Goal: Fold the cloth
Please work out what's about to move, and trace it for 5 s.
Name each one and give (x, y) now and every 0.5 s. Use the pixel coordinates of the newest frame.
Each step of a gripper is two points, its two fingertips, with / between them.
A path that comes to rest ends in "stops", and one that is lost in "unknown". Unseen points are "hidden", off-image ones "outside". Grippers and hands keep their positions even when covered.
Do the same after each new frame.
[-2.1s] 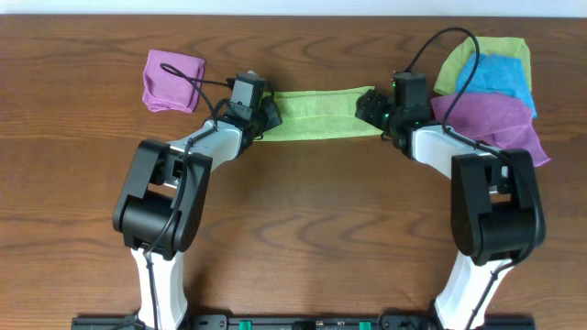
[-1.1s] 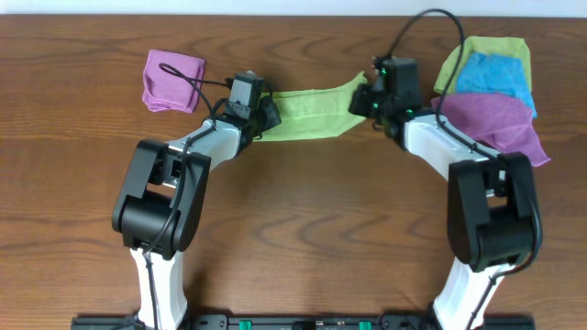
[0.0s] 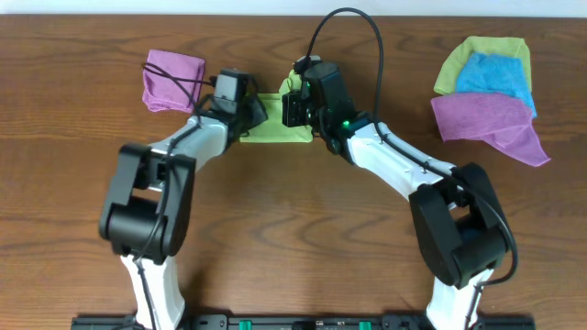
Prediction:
light green cloth: (282, 113) (278, 113) (274, 113) (272, 115) (272, 116) (272, 116) (272, 116) (272, 116) (265, 107) (253, 92) (240, 76)
robot's left gripper: (258, 109)/(259, 109) (237, 87)/(238, 87) (216, 79)/(217, 79) (206, 79)/(207, 79) (185, 92)/(208, 78) (198, 112)/(227, 91) (211, 122)/(236, 99) (225, 138)/(248, 115) (240, 137)/(261, 113) (266, 126)/(266, 126) (231, 66)/(231, 66)
robot's right gripper: (284, 98)/(284, 98) (273, 97)/(273, 97) (263, 104)/(264, 104) (240, 107)/(261, 104) (261, 101)/(297, 99) (319, 141)/(362, 127) (368, 202)/(413, 189) (382, 226)/(428, 218) stops

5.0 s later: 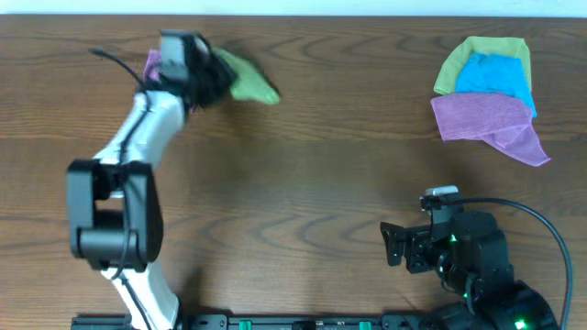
light green cloth: (240, 76) (182, 46) (176, 52) (171, 57) (169, 64) (168, 71) stops
robot's left gripper: (231, 66)/(231, 66) (166, 35)/(167, 35) (162, 41)/(162, 40) (167, 54)/(168, 53) (167, 77)/(176, 66) (150, 78)/(172, 61) (138, 94)/(174, 74) (115, 116)/(159, 97) (95, 160)/(147, 141) (111, 196)/(159, 179) (132, 218)/(179, 209)

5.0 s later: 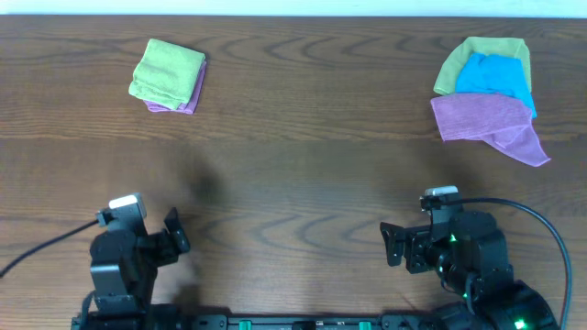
robot's left gripper: (132, 218)/(179, 209) (141, 229)/(186, 222) (142, 233)/(187, 229) (145, 236)/(190, 235) stops
robot's right gripper: (382, 226)/(428, 218) (382, 226)/(428, 218) (382, 226)/(428, 218) (382, 226)/(428, 218) (382, 226)/(428, 218) (400, 224)/(449, 218) (410, 231)/(459, 224) (407, 235)/(455, 230) (413, 232)/(461, 233) stops

